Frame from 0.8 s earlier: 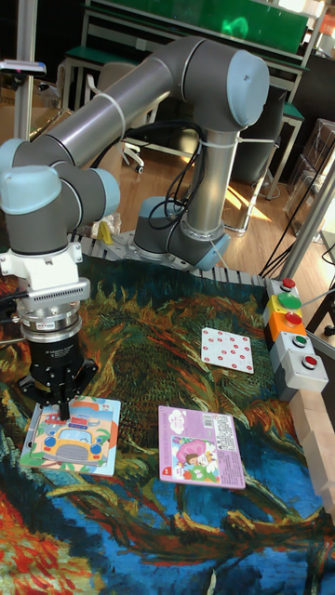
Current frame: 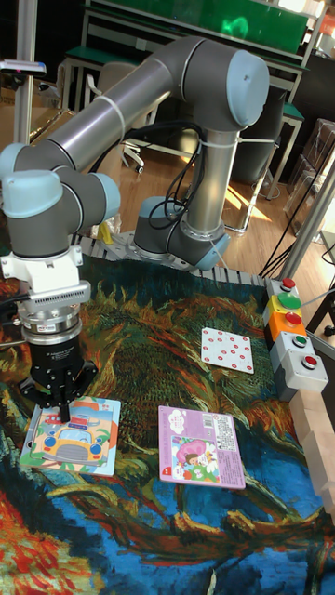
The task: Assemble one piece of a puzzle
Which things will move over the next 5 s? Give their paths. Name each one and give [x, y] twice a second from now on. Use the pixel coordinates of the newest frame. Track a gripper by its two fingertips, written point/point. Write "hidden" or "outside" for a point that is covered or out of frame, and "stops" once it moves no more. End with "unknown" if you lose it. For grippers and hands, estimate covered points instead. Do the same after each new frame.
black two-finger gripper: [63, 422]/[68, 421] [62, 418]/[66, 417] [60, 414]/[65, 414] [58, 413]/[63, 412] [56, 411]/[61, 410] [55, 409]/[59, 408] [53, 406]/[58, 406] [52, 404]/[57, 404] [30, 396]/[35, 395] [25, 391]/[30, 390] [32, 388]/[36, 387]

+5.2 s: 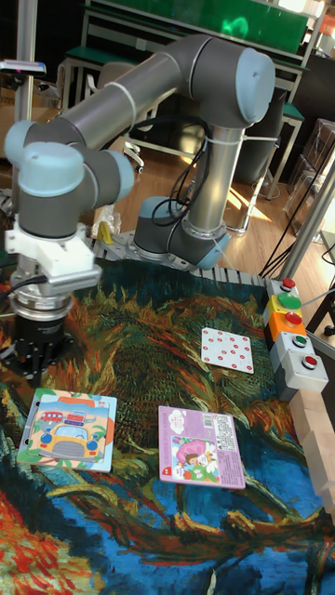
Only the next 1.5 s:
black two-finger gripper: [33, 387]/[38, 386] [54, 391]/[58, 390] [79, 402]/[83, 401] [106, 418]/[111, 417]

